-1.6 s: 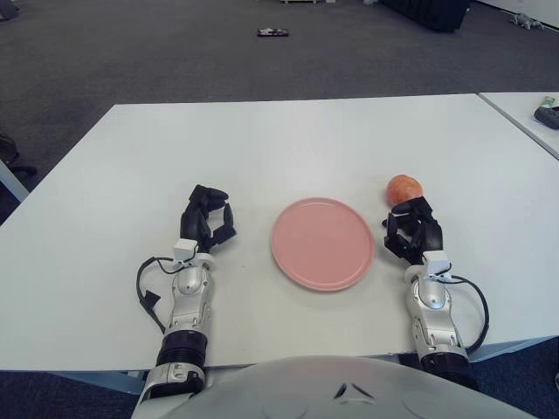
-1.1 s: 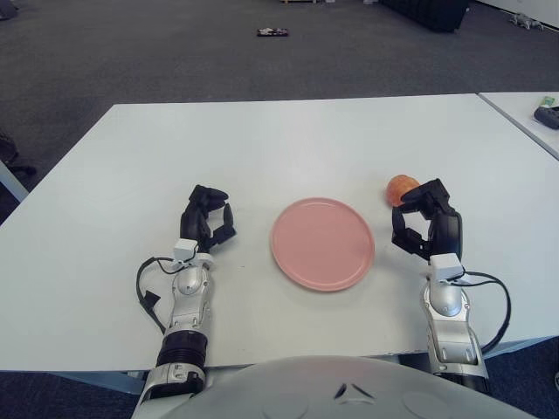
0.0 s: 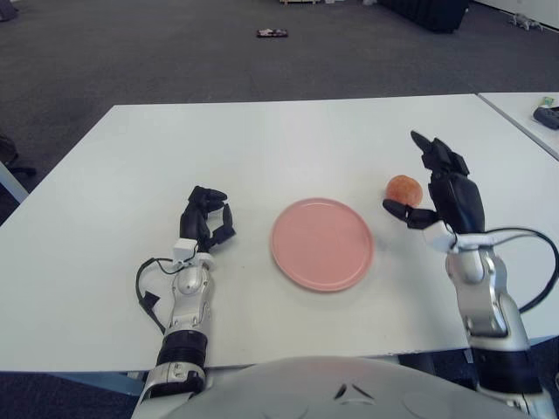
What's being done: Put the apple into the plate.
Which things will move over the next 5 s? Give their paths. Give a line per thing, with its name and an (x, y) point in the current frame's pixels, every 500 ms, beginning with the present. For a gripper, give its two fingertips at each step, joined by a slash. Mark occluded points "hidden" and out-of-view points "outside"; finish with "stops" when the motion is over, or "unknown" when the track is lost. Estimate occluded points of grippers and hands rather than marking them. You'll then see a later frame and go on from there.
red apple: (404, 192) (404, 192) (404, 192) (404, 192) (404, 188) (404, 185) (405, 184) (408, 187) (425, 209) (431, 216) (438, 224)
right gripper: (383, 203)/(411, 131) (382, 202)/(407, 136) (381, 202)/(402, 141) (380, 202)/(397, 146) (376, 199)/(390, 149) (376, 196)/(387, 153) (377, 195)/(385, 159) (385, 198)/(389, 175) (400, 218)/(406, 197) (404, 219)/(413, 200) (408, 219)/(420, 203)

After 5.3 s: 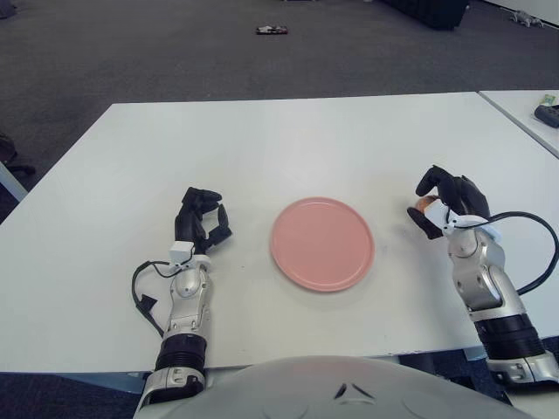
red apple: (433, 215) (426, 217) (411, 227) (412, 226) (413, 225) (422, 219) (422, 222) (415, 217) (406, 210) (398, 203) (399, 203)
right gripper: (408, 209)/(418, 193) (411, 193)/(418, 181) (409, 188)/(418, 175) (410, 197)/(425, 167) (411, 207)/(432, 159) (406, 220)/(438, 157) (401, 233)/(430, 167) (399, 232)/(425, 177) (397, 227)/(421, 186) (396, 223)/(417, 193) (395, 222)/(416, 194)

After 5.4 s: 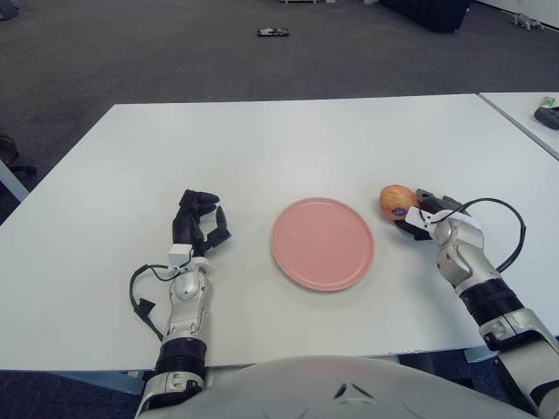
red apple: (399, 203) (397, 206) (390, 209) (404, 212) (409, 212) (398, 209) (397, 211) (399, 211) (402, 210) stops
right gripper: (395, 221)/(416, 195) (393, 230)/(414, 194) (386, 231)/(407, 182) (386, 230)/(407, 173) (383, 231)/(403, 168) (374, 228)/(389, 166) (373, 228)/(389, 171) (377, 228)/(393, 173) (380, 227)/(398, 173) (384, 226)/(399, 177) (387, 227)/(395, 187)

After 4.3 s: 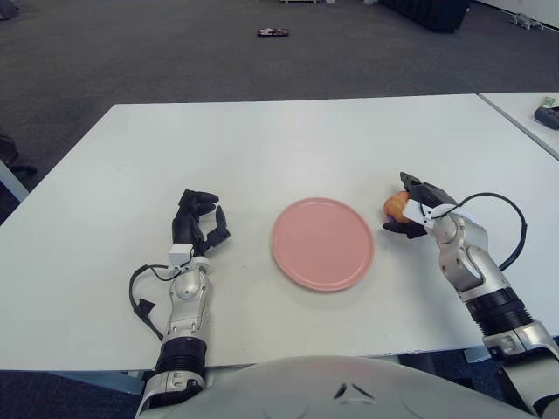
red apple: (404, 209) (404, 210) (404, 210) (404, 210) (402, 205) (401, 194) (400, 184) (373, 185) (343, 191) (331, 207) (333, 211)
right gripper: (383, 226)/(401, 174) (386, 227)/(397, 183) (390, 228)/(393, 192) (389, 227)/(392, 194) (386, 224)/(389, 186) (383, 211)/(393, 171) (380, 195)/(397, 160) (357, 199)/(369, 159) (332, 210)/(334, 164) (320, 230)/(314, 182) (323, 237)/(315, 187)

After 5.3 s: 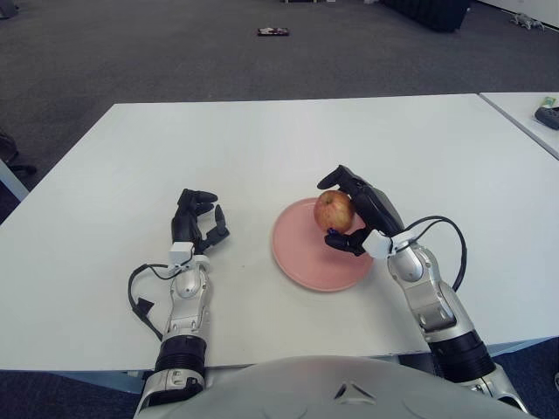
red apple: (335, 212) (320, 214) (318, 215) (330, 228) (312, 241) (293, 237) (291, 237) (288, 235) stops
right gripper: (325, 238)/(318, 186) (324, 238)/(320, 166) (321, 240)/(319, 161) (321, 233)/(323, 155) (369, 175)/(370, 136) (392, 180)/(391, 171) (390, 193)/(390, 189) (387, 205)/(388, 202) (380, 213)/(382, 210) (377, 224)/(380, 218) (387, 227)/(390, 220)

